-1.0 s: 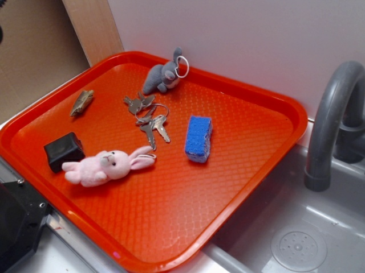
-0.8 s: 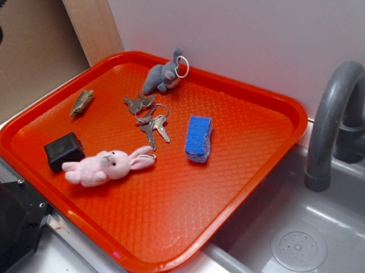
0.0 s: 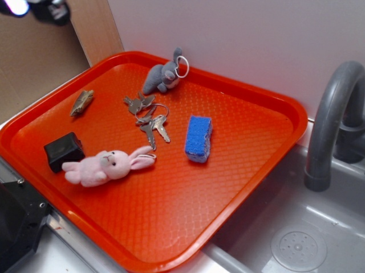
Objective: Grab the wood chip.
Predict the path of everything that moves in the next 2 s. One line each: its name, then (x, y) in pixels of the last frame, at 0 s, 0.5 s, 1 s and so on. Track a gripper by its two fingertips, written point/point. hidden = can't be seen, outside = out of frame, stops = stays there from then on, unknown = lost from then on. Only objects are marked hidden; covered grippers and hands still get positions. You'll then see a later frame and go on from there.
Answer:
robot's right gripper: (22, 14)/(55, 21) (52, 37)/(87, 44) (67, 78)/(98, 91) (69, 94)/(98, 105) (77, 107)/(97, 113)

